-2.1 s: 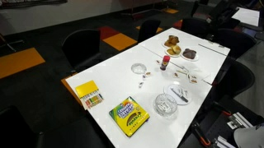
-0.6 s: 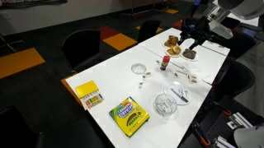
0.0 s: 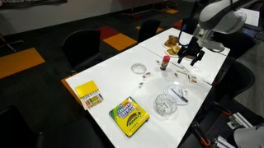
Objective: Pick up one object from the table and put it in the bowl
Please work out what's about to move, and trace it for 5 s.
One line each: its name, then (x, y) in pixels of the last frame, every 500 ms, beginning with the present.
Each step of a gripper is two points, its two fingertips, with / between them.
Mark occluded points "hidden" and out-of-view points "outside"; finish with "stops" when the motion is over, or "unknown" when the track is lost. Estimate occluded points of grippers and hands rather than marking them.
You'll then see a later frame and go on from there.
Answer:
gripper: (191, 64)/(179, 62) (191, 63)/(180, 63) (189, 62)/(178, 63) (185, 64)/(175, 66) (180, 70)/(170, 71) (177, 74)/(167, 76) (180, 76)/(170, 76) (180, 76)/(176, 76) (179, 76)/(179, 76) (176, 77)/(176, 77) (173, 77)/(173, 77)

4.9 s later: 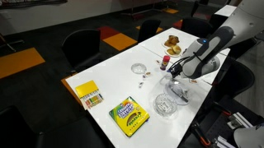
gripper: (173, 77)/(173, 77) (178, 76)/(174, 76) (184, 72)/(174, 72) (180, 70)/(170, 70) (179, 76)/(169, 75) (186, 76)/(175, 76) (185, 75)/(174, 74) (183, 73)/(172, 72) (180, 72)/(173, 70) (178, 71)/(176, 70) (176, 70)/(176, 70)

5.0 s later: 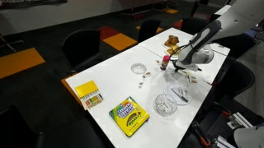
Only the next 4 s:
small white and brown packet: (176, 72) (169, 74) (158, 78) (156, 92) hidden hidden hidden hidden hidden
gripper: (176, 70)/(176, 70) (169, 72)/(169, 72) (159, 74)/(158, 74) (150, 94)/(149, 94) (160, 99)/(160, 100) (162, 101)/(161, 101) (163, 98)/(163, 98) (167, 104)/(167, 105) (169, 106)/(169, 107)

